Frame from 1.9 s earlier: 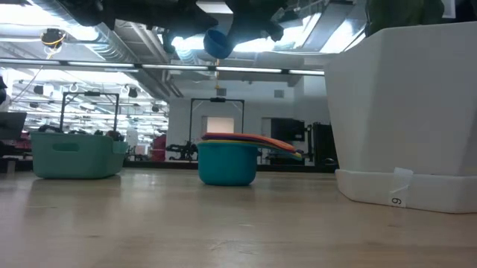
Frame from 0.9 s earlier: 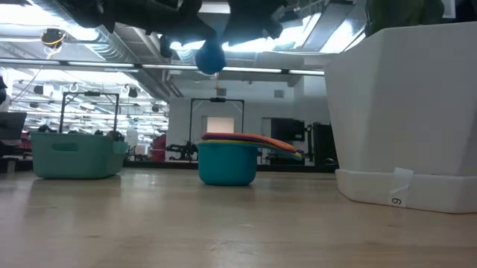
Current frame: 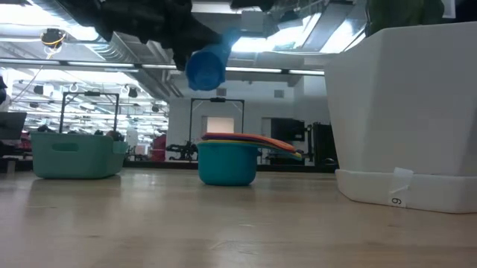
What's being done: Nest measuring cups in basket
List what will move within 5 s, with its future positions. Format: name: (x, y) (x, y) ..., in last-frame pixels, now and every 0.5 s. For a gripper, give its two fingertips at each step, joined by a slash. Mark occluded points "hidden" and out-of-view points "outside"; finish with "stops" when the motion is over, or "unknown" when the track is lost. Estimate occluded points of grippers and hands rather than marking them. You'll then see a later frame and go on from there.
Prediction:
small blue measuring cup: (210, 63) (202, 65) (196, 62) (197, 62) (195, 65) (197, 67) (204, 64) (238, 38) (263, 23) (254, 54) (245, 85)
robot's left gripper: (223, 40)/(223, 40) (217, 41)/(217, 40) (213, 34)/(213, 33) (214, 36)/(214, 35) (213, 38)/(213, 37) (214, 39)/(214, 38) (216, 42)/(215, 38) (216, 44)/(215, 37) (216, 45)/(215, 37) (216, 45)/(215, 38) (217, 49)/(216, 42)
robot's right gripper: (235, 3)/(234, 9) outside outside/(222, 14) (220, 5)/(218, 23) (229, 23)/(228, 39) (228, 23)/(227, 33) (231, 35)/(231, 36) (269, 7)/(269, 8) outside (275, 56)/(275, 57) (274, 80)/(273, 81)

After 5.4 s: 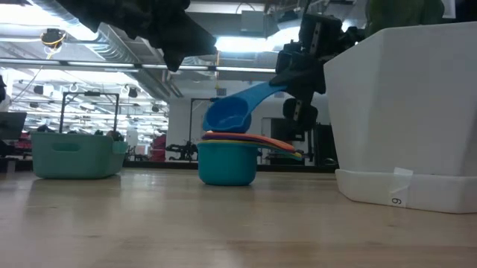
small blue measuring cup: (237, 110) (235, 111) (234, 113) (232, 114) (232, 118) (232, 122) (231, 125) (229, 119) (226, 114) (229, 97) (242, 64)
nested stack of multicoloured measuring cups: (237, 156) (236, 156) (236, 156) (235, 156) (204, 156) (173, 155) (148, 154) stops
robot's right gripper: (270, 87)/(270, 88) (267, 91)/(267, 94) (267, 91)/(267, 94) (267, 91)/(267, 94) (267, 91)/(267, 94) (262, 117)/(263, 119) (262, 110)/(262, 113) (262, 109)/(262, 112) (260, 109)/(260, 112) (264, 72)/(263, 74) (289, 15)/(289, 17)

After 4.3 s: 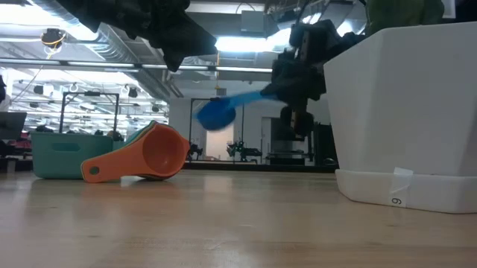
small blue measuring cup: (224, 111) (237, 77) (249, 43) (262, 10) (262, 10) (262, 13) (262, 16) (263, 17) (264, 20) (265, 23) (266, 26)
nested stack of multicoloured measuring cups: (145, 154) (145, 154) (145, 154) (145, 154) (145, 154) (145, 154) (147, 154) (154, 155) (160, 159) (166, 162) (168, 163)
robot's left gripper: (217, 49)/(216, 42) (219, 48)/(218, 41) (220, 46)/(220, 39) (217, 50)/(217, 32) (152, 55)/(153, 38) (116, 102)/(118, 92) (108, 154)/(108, 154) (107, 156)/(107, 156) (120, 153)/(122, 151) (135, 148)/(138, 143) (135, 148)/(138, 143)
robot's right gripper: (261, 97)/(261, 99) (278, 32)/(278, 33) (299, 7)/(298, 9) (300, 6)/(299, 7) (300, 8)/(300, 9) (300, 8)/(300, 9) (302, 13)/(301, 14) (301, 14)/(301, 15) (301, 14)/(301, 15) (304, 21)/(303, 22) (304, 22)/(303, 23)

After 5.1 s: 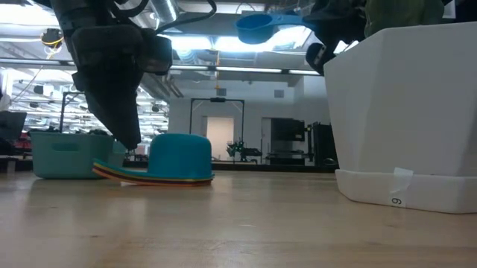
small blue measuring cup: (266, 26) (271, 73) (273, 117) (275, 148) (277, 157) (277, 157) (277, 157) (275, 157) (276, 156) (284, 165) (285, 169)
robot's right gripper: (305, 23)/(304, 24) (311, 48)/(311, 49) (311, 112)/(310, 113) (313, 147)/(312, 149) (313, 148)/(312, 150) (312, 147)/(312, 150) (312, 147)/(312, 150) (312, 142)/(312, 145) (307, 134)/(307, 137) (310, 114)/(309, 117) (297, 87)/(297, 91)

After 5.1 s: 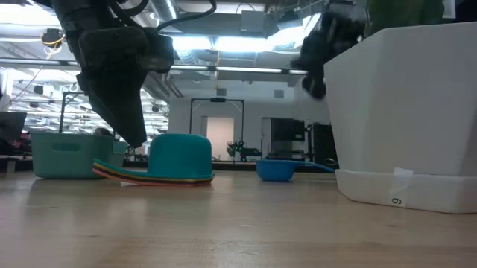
robot's left gripper: (140, 146)/(144, 142) (141, 146)/(145, 141) (145, 144)/(149, 139) (150, 144)/(159, 135) (144, 149)/(153, 134) (136, 134)/(142, 120) (130, 133)/(135, 121) (153, 114)/(153, 94) (137, 150)/(132, 148) (126, 171)/(115, 179) (119, 184)/(106, 195)
robot's right gripper: (293, 65)/(292, 68) (318, 8)/(316, 11) (340, 11)/(338, 14) (342, 18)/(340, 22) stops

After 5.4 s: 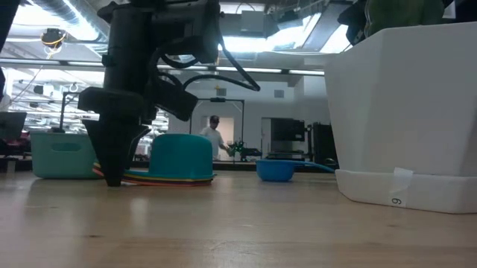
nested stack of multicoloured measuring cups: (169, 163) (169, 163) (178, 159) (207, 137) (227, 98) (245, 55) (235, 60) (232, 81) (236, 76) (240, 73) (241, 74)
robot's left gripper: (117, 185)/(106, 196) (114, 188)/(107, 195) (113, 189)/(108, 193) (159, 159)/(158, 158) (178, 121)/(177, 117) (207, 64)/(209, 51) (204, 84)/(206, 69) (189, 88)/(189, 66) (208, 82)/(206, 60) (211, 83)/(209, 61) (213, 85)/(211, 64)
robot's right gripper: (343, 20)/(341, 23) (343, 20)/(341, 23) (343, 20)/(341, 23) (343, 20)/(341, 23) (343, 20)/(341, 23) (342, 40)/(341, 42) (347, 46)/(346, 48) (347, 47)/(346, 49) (323, 51)/(322, 53) (313, 54)/(312, 55) (306, 50)/(305, 52)

